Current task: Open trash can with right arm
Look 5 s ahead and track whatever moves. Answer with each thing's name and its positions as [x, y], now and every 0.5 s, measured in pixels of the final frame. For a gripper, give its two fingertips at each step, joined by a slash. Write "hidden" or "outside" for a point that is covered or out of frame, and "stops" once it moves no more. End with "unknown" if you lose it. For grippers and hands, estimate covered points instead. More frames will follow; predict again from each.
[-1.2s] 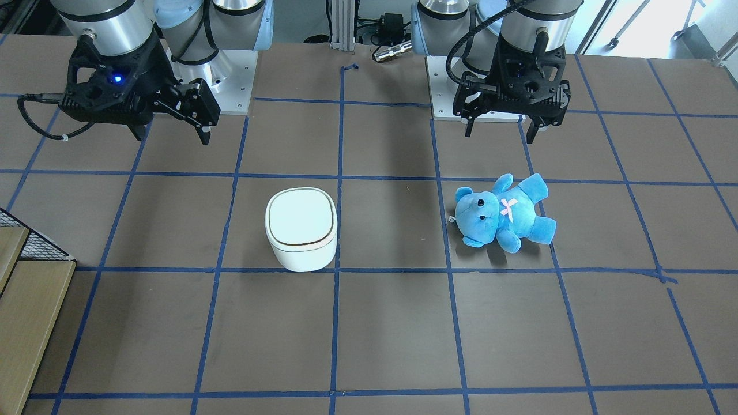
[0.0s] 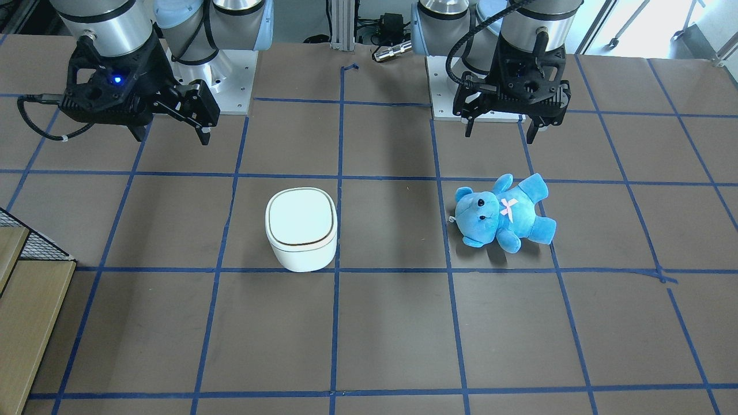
robot's right gripper: [204, 140]/[144, 136] [204, 142]/[145, 137] [202, 146]/[157, 143] [196, 151]/[170, 149] [204, 148]/[145, 143] [203, 145]/[143, 140] [209, 147]/[150, 143] [213, 159]/[182, 156] [239, 182]/[237, 182] [270, 199]/[269, 199] [276, 210]/[275, 210]

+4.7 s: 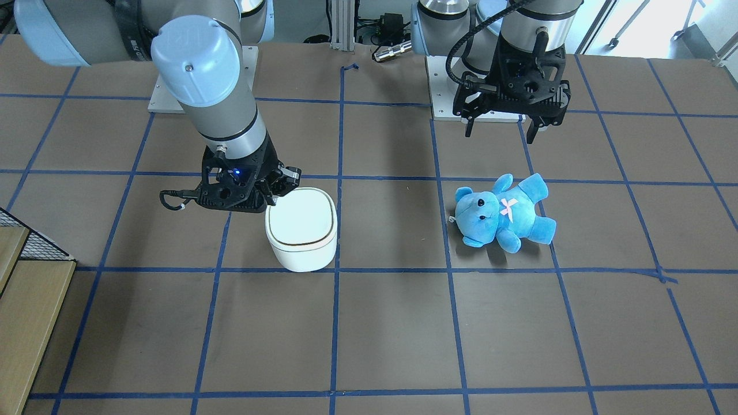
robot's right gripper: [273, 205]/[273, 205] [276, 211]/[276, 211] [276, 213]/[276, 213] [276, 214]/[276, 214] [273, 215]/[271, 215] [273, 196]/[232, 192] [243, 170]/[185, 161] [191, 153]/[130, 148] [180, 150]/[119, 144] stops

